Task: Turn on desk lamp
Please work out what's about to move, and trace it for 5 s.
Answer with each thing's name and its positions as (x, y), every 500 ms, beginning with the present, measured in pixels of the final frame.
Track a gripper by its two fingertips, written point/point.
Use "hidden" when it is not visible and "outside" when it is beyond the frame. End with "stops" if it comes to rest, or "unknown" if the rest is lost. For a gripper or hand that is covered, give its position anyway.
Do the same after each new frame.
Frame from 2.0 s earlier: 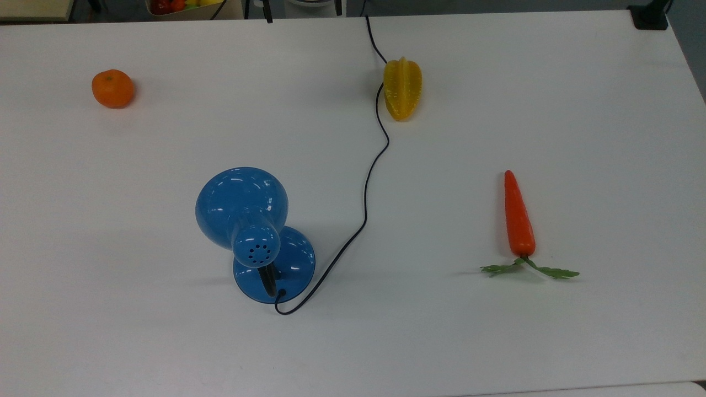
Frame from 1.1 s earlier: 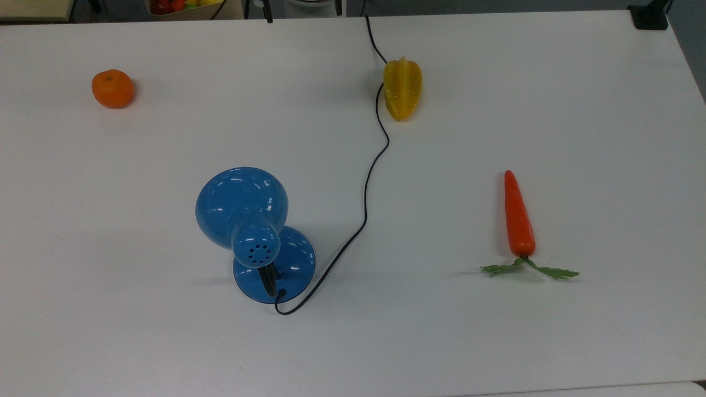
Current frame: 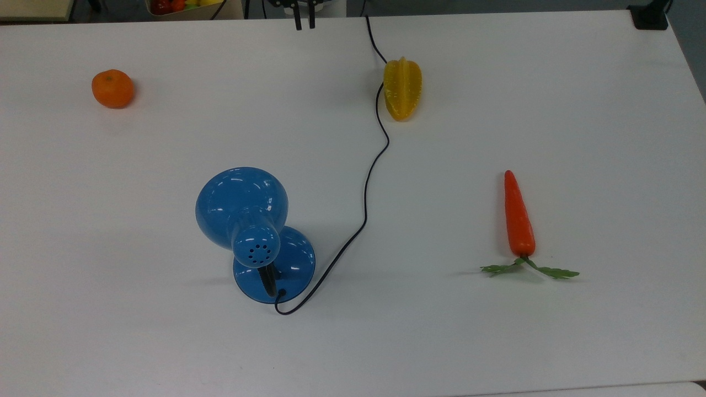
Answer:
black two-finger gripper: (299, 29)/(312, 28) (304, 29)/(312, 28) (309, 31)/(315, 30) (294, 61)/(300, 60) (270, 105)/(275, 105) (250, 140)/(255, 140) (241, 172)/(247, 172) (240, 203)/(246, 203) (246, 219)/(251, 219) (255, 230)/(261, 230) (261, 234)/(266, 234)

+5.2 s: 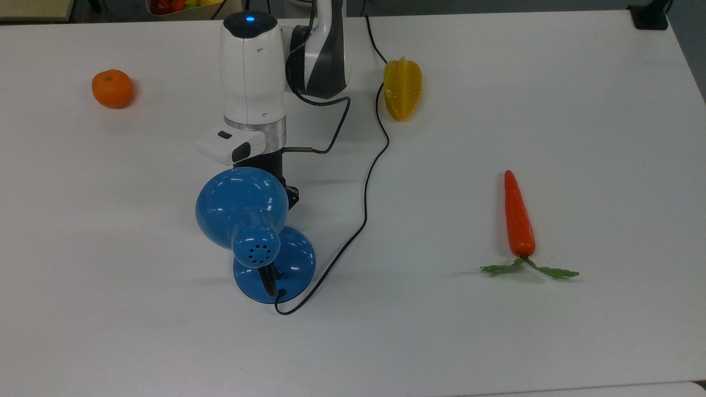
black two-finger gripper: (263, 236)/(268, 236) (264, 237)/(269, 237) (265, 239)/(271, 239) (266, 239)/(271, 239) (266, 239)/(272, 239) (267, 239)/(272, 239) (267, 236)/(274, 236) (263, 213)/(283, 211) (253, 161)/(302, 156) (240, 74)/(301, 75) outside

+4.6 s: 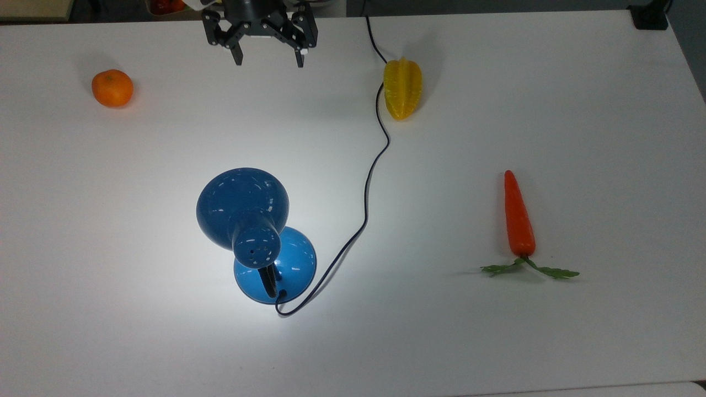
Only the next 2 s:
black two-finger gripper: (238, 64)/(300, 66) outside outside outside (265, 23)/(334, 18)

